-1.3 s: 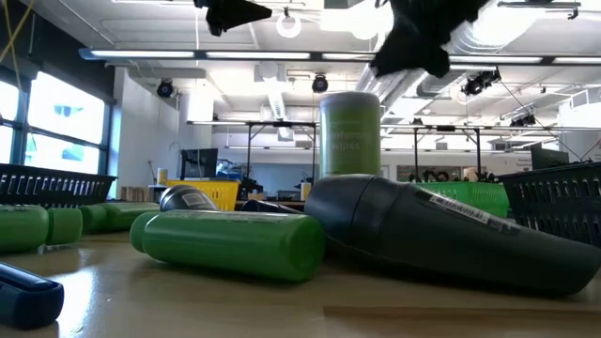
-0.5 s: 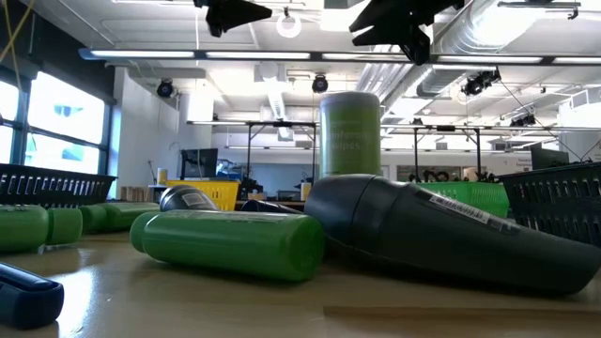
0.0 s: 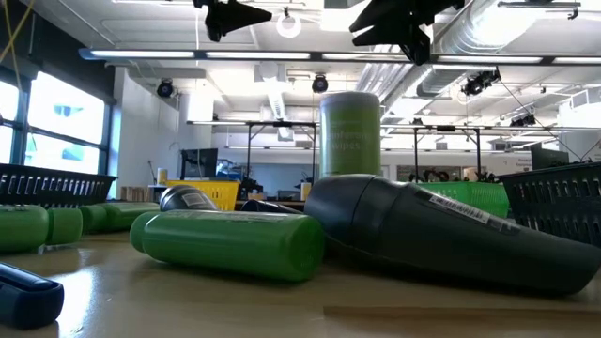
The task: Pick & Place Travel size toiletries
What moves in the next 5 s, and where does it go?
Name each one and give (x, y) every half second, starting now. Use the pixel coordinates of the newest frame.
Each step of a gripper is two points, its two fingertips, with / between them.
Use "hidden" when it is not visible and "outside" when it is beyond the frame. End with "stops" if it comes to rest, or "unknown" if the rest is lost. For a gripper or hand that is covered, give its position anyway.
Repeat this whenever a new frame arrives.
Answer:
robot's left gripper: (272, 14)/outside (272, 14)/outside (271, 16)/outside (258, 40)/outside (246, 49)/(267, 1) (241, 53)/(266, 3) (270, 69)/(308, 22) (225, 123)/(285, 98) (194, 173)/(266, 157) (148, 167)/(227, 163) (158, 172)/(233, 165)
robot's right gripper: (350, 31)/(354, 42) (349, 28)/(352, 39) (342, 9)/(345, 22) outside/(365, 8) (369, 10)/(370, 19) (369, 17)/(369, 24) (374, 31)/(373, 35) (376, 29)/(374, 34) (381, 25)/(377, 30) stops

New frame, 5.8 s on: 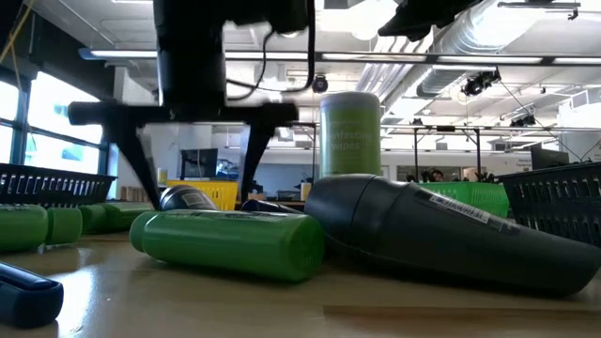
robot's left gripper: (157, 206)/(234, 201) (153, 224)/(231, 219) (151, 229)/(229, 224) (152, 229)/(229, 225) (157, 229)/(219, 226) (161, 229)/(215, 227) (162, 230)/(215, 227) stops

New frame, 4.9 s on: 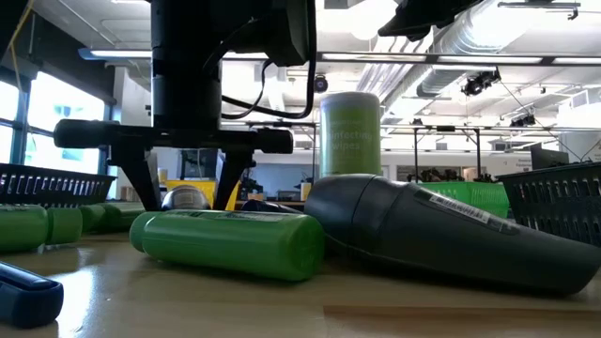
small dark gray bottle: (186, 204) (204, 176) (224, 124) (225, 108) (206, 134) (197, 155) (203, 165) (204, 169) hidden hidden hidden
robot's left gripper: (166, 230)/(212, 228) (179, 198)/(223, 195) (209, 121)/(243, 123) (215, 110)/(238, 116) (181, 137)/(199, 149) (187, 158)/(206, 168) (193, 163)/(211, 173) (191, 167)/(211, 179) (191, 167)/(211, 179) (220, 141)/(227, 144) (260, 84)/(264, 83)
robot's right gripper: (384, 29)/(379, 34) (385, 30)/(380, 35) (378, 21)/(374, 26) (375, 39)/(374, 43) (375, 48)/(375, 51) (376, 53)/(377, 56) stops

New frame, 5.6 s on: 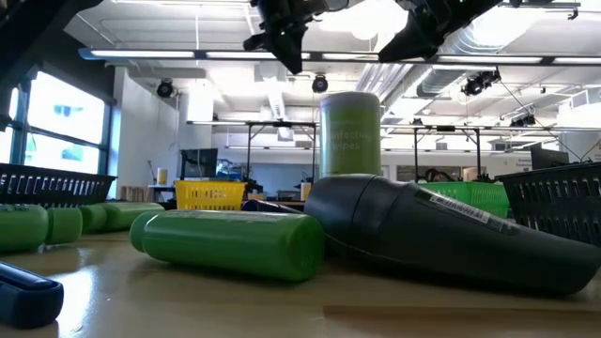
robot's left gripper: (293, 72)/(296, 71) (292, 69)/(295, 68) (305, 37)/(307, 36) (314, 36)/(317, 35) (293, 44)/(295, 42) (245, 43)/(246, 40) (236, 45)/(238, 42) (238, 48)/(239, 45) (241, 42)/(243, 38) (241, 42)/(243, 38) (238, 47)/(240, 42)
robot's right gripper: (379, 58)/(380, 61) (378, 57)/(379, 61) (377, 54)/(378, 58) (377, 54)/(378, 58) (376, 53)/(377, 57) (375, 50)/(376, 54) (372, 45)/(374, 50) (370, 40)/(372, 46) stops

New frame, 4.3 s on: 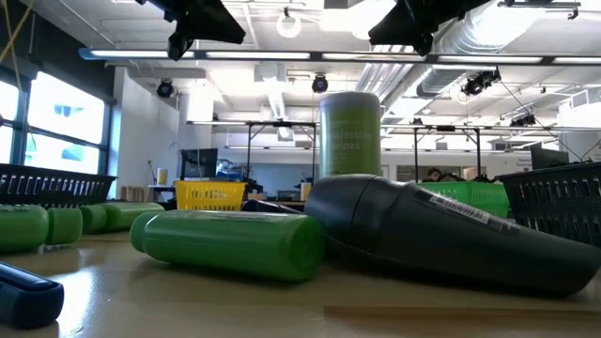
robot's left gripper: (242, 41)/(244, 36) (240, 44)/(242, 39) (238, 47)/(241, 41) (235, 55)/(245, 31) (250, 4)/outside outside outside outside outside (103, 87)/outside (21, 192)/outside
robot's right gripper: (369, 36)/(370, 42) (369, 37)/(371, 43) (369, 38)/(371, 44) (369, 39)/(371, 44) (369, 39)/(371, 45) (369, 38)/(371, 44) (369, 38)/(371, 44) (369, 38)/(371, 44) (378, 49)/(379, 55) stops

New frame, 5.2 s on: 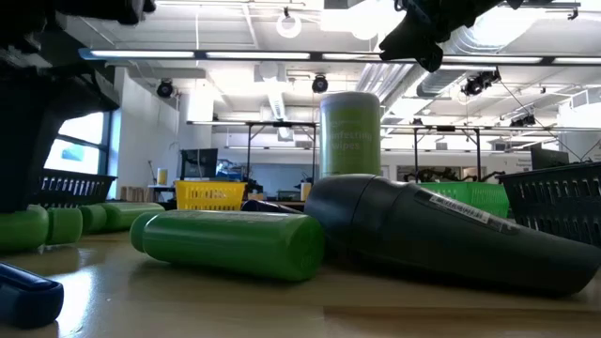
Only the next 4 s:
dark blue toothbrush case: (21, 295) (44, 282) (68, 270) (87, 226) (90, 58) (147, 38) (204, 18) (241, 5) (249, 2)
robot's left gripper: (16, 210)/outside (10, 268)/outside outside outside (12, 75)/outside (235, 5)/outside (296, 3)/outside outside outside
robot's right gripper: (380, 49)/(381, 57) (380, 51)/(382, 60) (380, 52)/(382, 61) (380, 52)/(382, 61) (380, 51)/(382, 60) (380, 51)/(381, 59) (374, 30)/(374, 40) outside outside

